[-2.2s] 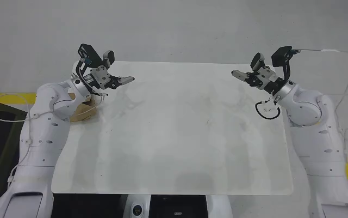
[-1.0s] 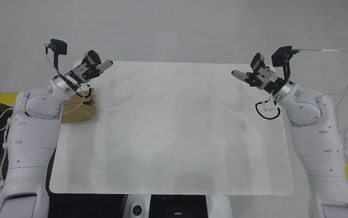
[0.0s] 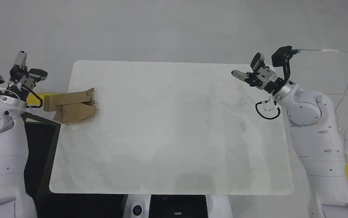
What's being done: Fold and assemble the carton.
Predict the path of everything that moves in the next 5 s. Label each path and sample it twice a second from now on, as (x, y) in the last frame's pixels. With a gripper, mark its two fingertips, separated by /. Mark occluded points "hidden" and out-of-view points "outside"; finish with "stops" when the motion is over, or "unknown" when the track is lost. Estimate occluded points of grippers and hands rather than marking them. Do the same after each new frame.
brown cardboard carton: (72, 106) (72, 106) (72, 106) (72, 106) (73, 105) (69, 94) (81, 83) (106, 79) (132, 85) (159, 107) (167, 112)
robot's left gripper: (41, 71)/(21, 52) (30, 86)/(8, 67) (32, 106)/(22, 86) (44, 117)/(39, 96) (49, 111)/(44, 97) (43, 92)/(43, 92) (36, 64)/(36, 64) (70, 43)/(70, 43) (122, 58)/(122, 58) (155, 77)/(155, 77) (170, 82)/(170, 82)

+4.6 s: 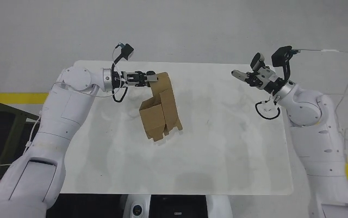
brown cardboard carton: (161, 108) (169, 112) (174, 115) (174, 120) (177, 123) (182, 120) (183, 121) (183, 122) (189, 106) (193, 94) (194, 91)
robot's left gripper: (158, 79)/(158, 79) (174, 83)/(174, 83) (176, 85)/(176, 84) (177, 90)/(177, 90) (180, 93)/(180, 93) (183, 88)/(183, 88) (185, 90)/(185, 90) (182, 86)/(180, 81) (171, 89)/(171, 86) (173, 99)/(175, 100) (177, 105)/(179, 105)
robot's right gripper: (232, 74)/(251, 57) (232, 74)/(251, 57) (232, 74)/(251, 57) (219, 89)/(231, 74) (197, 115)/(199, 103) (192, 119)/(189, 108) (182, 117)/(181, 114) (181, 116)/(181, 116) (191, 101)/(191, 101) (193, 87)/(193, 87) (196, 83)/(196, 83)

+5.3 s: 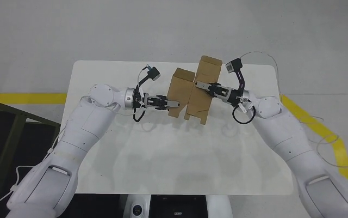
brown cardboard carton: (195, 91) (192, 94) (190, 111) (189, 118) (190, 118) (190, 107) (190, 93) stops
robot's left gripper: (179, 105)/(179, 105) (176, 106)/(176, 106) (171, 120)/(171, 120) (171, 125)/(171, 125) (170, 126)/(170, 126) (165, 109)/(166, 105) (166, 98)/(163, 88) (165, 95)/(162, 85) (163, 89)/(159, 78) (164, 89)/(162, 77) (164, 90)/(163, 79)
robot's right gripper: (196, 83)/(195, 83) (205, 84)/(201, 87) (217, 98)/(211, 102) (211, 109)/(205, 111) (202, 110)/(202, 110) (206, 101)/(206, 101) (203, 90)/(203, 90) (204, 87)/(204, 87) (202, 88)/(202, 88) stops

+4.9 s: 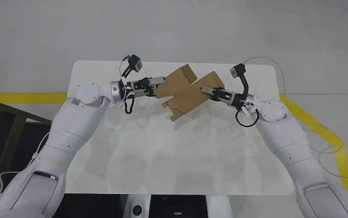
brown cardboard carton: (189, 91) (189, 92) (189, 92) (189, 92) (189, 90) (180, 98) (175, 104) (177, 106) (180, 109) (181, 110) (184, 110)
robot's left gripper: (164, 90)/(163, 79) (165, 89)/(165, 81) (164, 91)/(167, 87) (165, 94)/(167, 92) (166, 91)/(166, 91) (164, 91)/(164, 91) (163, 105)/(163, 105) (167, 107)/(167, 107) (169, 109)/(169, 109) stops
robot's right gripper: (201, 88)/(201, 88) (200, 89)/(200, 89) (201, 89)/(201, 89) (201, 89)/(201, 89) (201, 89)/(201, 89) (223, 86)/(221, 87) (211, 100)/(203, 96) (193, 108)/(190, 106) (193, 105)/(192, 102) (189, 107)/(188, 105) (187, 105)/(186, 104)

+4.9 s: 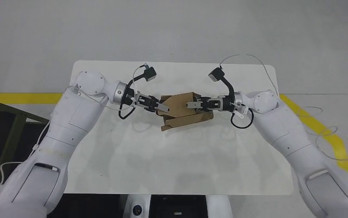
brown cardboard carton: (184, 110) (187, 110) (189, 109) (189, 109) (188, 108) (187, 106) (186, 107) (184, 112) (184, 114) (188, 104) (190, 95)
robot's left gripper: (169, 110)/(169, 110) (170, 111)/(170, 111) (166, 109)/(171, 108) (168, 107)/(169, 103) (173, 103)/(171, 98) (174, 105)/(178, 104) (173, 103)/(176, 100) (166, 100)/(170, 96) (167, 101)/(171, 97) (168, 103)/(171, 99) (172, 107)/(175, 104)
robot's right gripper: (187, 105)/(186, 104) (184, 106)/(183, 105) (183, 106)/(183, 106) (183, 104)/(183, 104) (179, 104)/(179, 104) (178, 104)/(178, 104) (185, 97)/(185, 97) (182, 106)/(182, 106) (176, 111)/(176, 111) (184, 98)/(184, 98) (187, 90)/(187, 90)

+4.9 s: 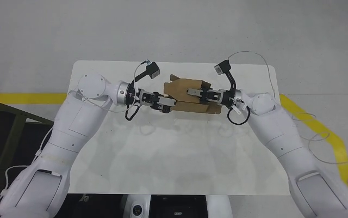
brown cardboard carton: (190, 95) (189, 92) (188, 88) (189, 89) (198, 95) (199, 97) (197, 99) (194, 100) (190, 102) (189, 102) (196, 93)
robot's left gripper: (171, 106)/(174, 103) (174, 109)/(178, 105) (175, 108)/(179, 105) (174, 108)/(178, 105) (160, 101)/(165, 97) (153, 102)/(165, 101) (155, 103)/(170, 103) (160, 103)/(174, 102) stops
robot's right gripper: (187, 91)/(187, 91) (187, 86)/(187, 86) (183, 88)/(183, 88) (184, 88)/(184, 88) (197, 92)/(197, 92) (198, 96)/(197, 96) (197, 96)/(196, 96) (191, 99)/(191, 99) (187, 102)/(186, 102) (186, 103)/(186, 103) (196, 90)/(196, 90)

